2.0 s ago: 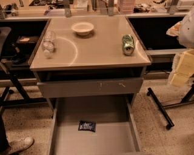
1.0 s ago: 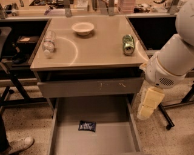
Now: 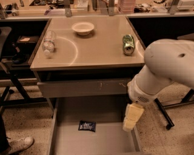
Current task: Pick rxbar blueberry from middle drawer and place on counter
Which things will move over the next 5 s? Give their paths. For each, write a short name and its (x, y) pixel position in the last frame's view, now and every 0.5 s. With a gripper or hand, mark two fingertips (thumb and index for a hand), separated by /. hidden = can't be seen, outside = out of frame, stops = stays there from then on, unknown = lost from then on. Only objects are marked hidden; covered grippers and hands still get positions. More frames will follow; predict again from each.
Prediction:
robot gripper with yellow fingers: (126, 130)/(128, 85) (120, 132)/(123, 91) (111, 135)/(115, 96) (100, 139)/(104, 103) (93, 140)/(98, 106) (88, 139)/(93, 109) (86, 139)/(91, 110) (85, 139)/(90, 112) (82, 140)/(88, 114) (82, 141)/(88, 115) (82, 141)/(88, 116)
human hand: outside outside outside outside outside outside outside outside outside (0, 110)/(0, 117) (1, 103)/(0, 111)

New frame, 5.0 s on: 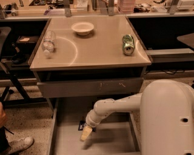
dark blue RXBAR snack bar: (87, 126) (87, 126) (87, 126) (87, 126) (86, 128) (86, 130) (86, 130) (91, 127) (92, 124) (93, 121) (91, 118)
robot gripper with yellow fingers: (82, 141)/(88, 116) (83, 142)/(89, 118) (83, 142)/(89, 120) (84, 139)/(88, 122) (84, 135)/(87, 124) (85, 134)/(86, 126) (85, 134)/(86, 126) (89, 130)/(91, 122) (91, 126)/(92, 119) (91, 124)/(93, 117) (89, 121)/(91, 114)

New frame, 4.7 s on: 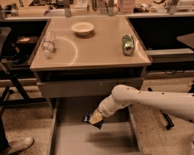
dark blue RXBAR snack bar: (93, 120) (90, 117) (87, 113) (84, 102) (86, 85) (89, 68) (92, 56) (93, 48) (93, 45) (93, 45) (93, 47)
robot gripper with yellow fingers: (91, 123)/(93, 116) (87, 119)/(90, 112) (84, 116)/(86, 109) (81, 105)/(84, 97) (83, 85)/(85, 79) (87, 65)/(89, 61) (90, 53)/(91, 49) (91, 44)/(92, 41) (90, 41)/(92, 38) (91, 40)/(92, 38) (89, 42)/(92, 33)

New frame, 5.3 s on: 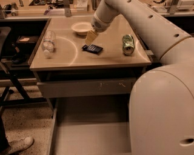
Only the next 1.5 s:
robot gripper with yellow fingers: (87, 45)/(92, 29) (91, 36)/(96, 19) (95, 28)/(100, 8) (98, 22)/(102, 2)

